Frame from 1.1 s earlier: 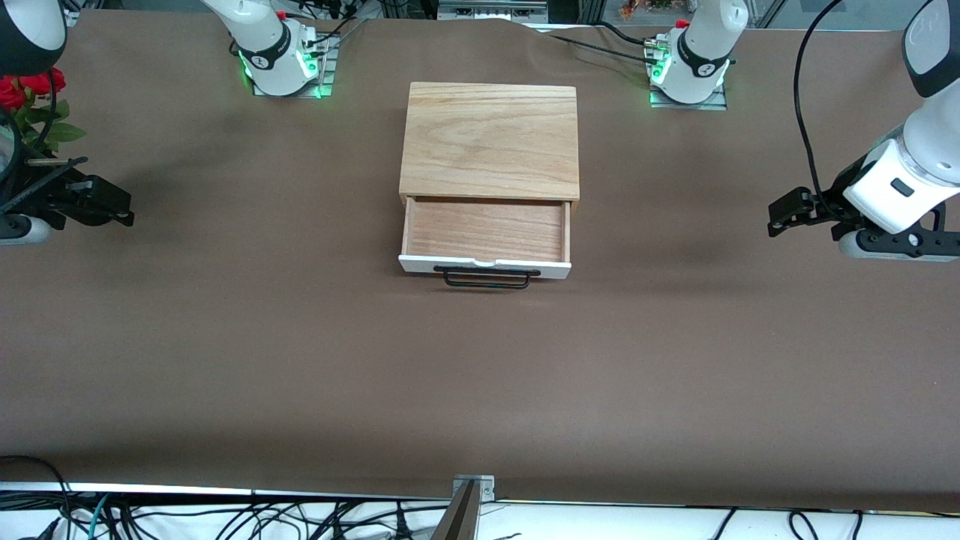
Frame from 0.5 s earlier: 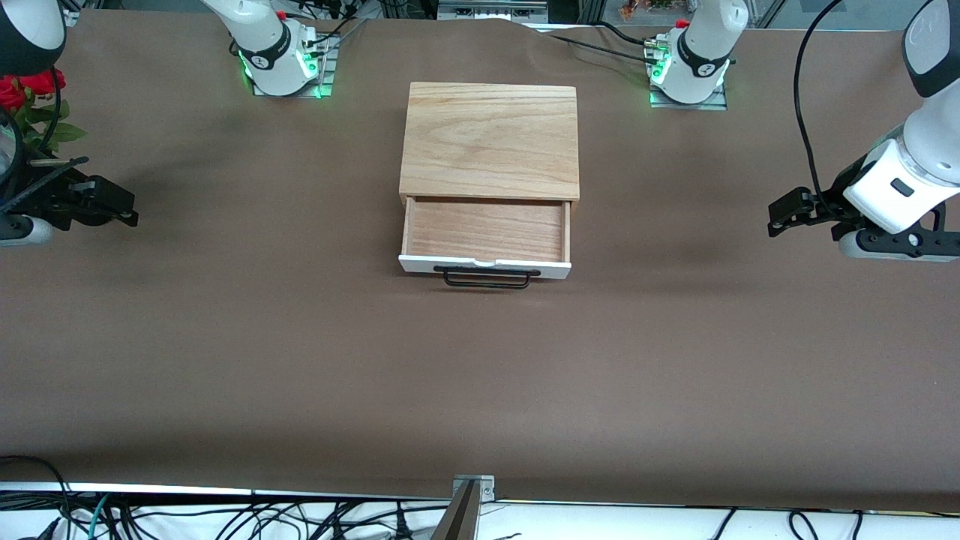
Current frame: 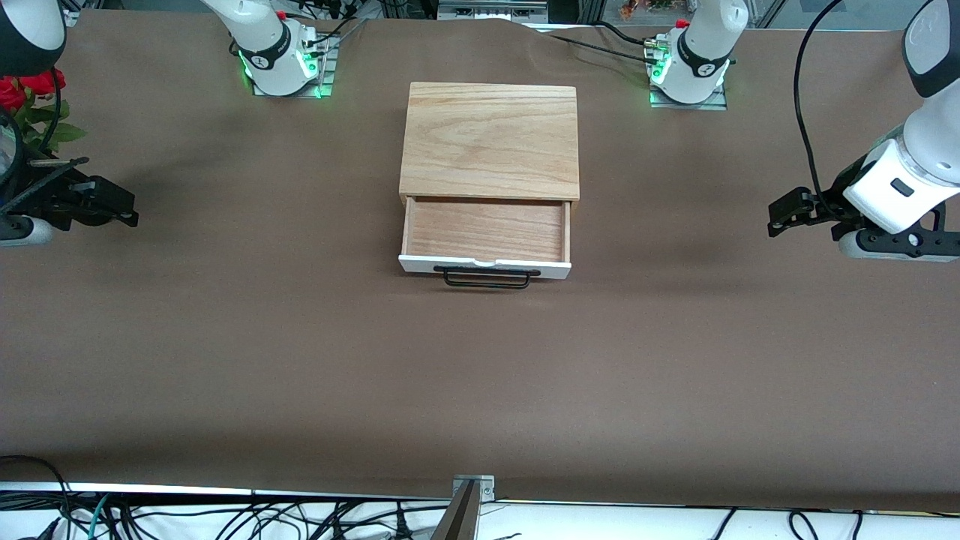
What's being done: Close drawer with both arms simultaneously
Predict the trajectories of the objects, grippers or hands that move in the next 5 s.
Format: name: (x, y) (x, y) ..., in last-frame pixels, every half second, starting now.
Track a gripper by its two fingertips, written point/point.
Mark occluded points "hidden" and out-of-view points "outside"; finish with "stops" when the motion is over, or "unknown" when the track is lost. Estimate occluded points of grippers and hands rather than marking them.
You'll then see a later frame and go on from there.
white-fronted wooden drawer: (486, 225) (486, 225) (486, 225) (486, 225) (486, 225) (486, 225) (486, 225) (486, 225) (486, 225) (486, 216) (487, 201)
robot's left gripper: (770, 231)/(828, 234) (769, 231)/(828, 234) (769, 231)/(827, 234) (768, 230)/(827, 236) (742, 235)/(797, 245) (664, 288)/(710, 299) (573, 319)/(612, 328) (533, 303)/(570, 312) (529, 283)/(565, 293) (532, 262)/(568, 273) (538, 244)/(574, 255)
robot's right gripper: (73, 227)/(134, 223) (73, 227)/(134, 223) (74, 228)/(135, 224) (75, 228)/(136, 225) (88, 233)/(147, 229) (186, 276)/(238, 264) (298, 301)/(343, 283) (374, 300)/(415, 281) (401, 289)/(440, 269) (417, 281)/(455, 261) (424, 267)/(461, 246)

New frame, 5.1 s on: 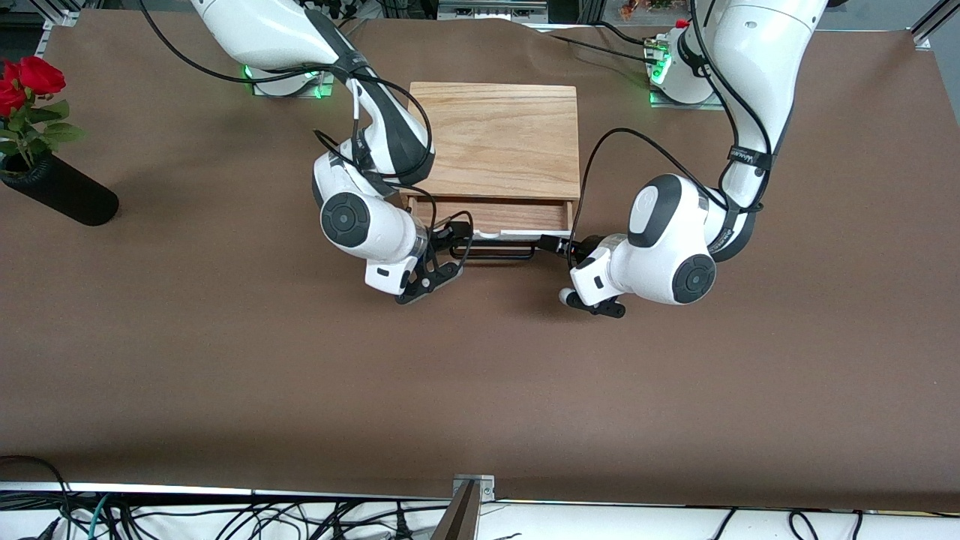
white-fronted wooden drawer: (487, 199) (487, 192) (487, 186) (487, 180) (488, 175) stops
robot's left gripper: (540, 242)/(575, 253) (541, 231)/(577, 243) (541, 225)/(576, 237) (538, 221)/(574, 233) (539, 213)/(574, 225) (543, 205)/(578, 217) (553, 211)/(590, 225) (651, 256)/(698, 270) (755, 259)/(816, 268) (787, 218)/(847, 221) (773, 207)/(832, 211)
robot's right gripper: (424, 264)/(460, 244) (424, 256)/(459, 236) (422, 249)/(458, 228) (419, 241)/(455, 220) (418, 228)/(453, 207) (417, 224)/(452, 203) (417, 240)/(455, 215) (318, 293)/(366, 274) (214, 284)/(269, 274) (98, 254)/(167, 248) (70, 211)/(136, 207)

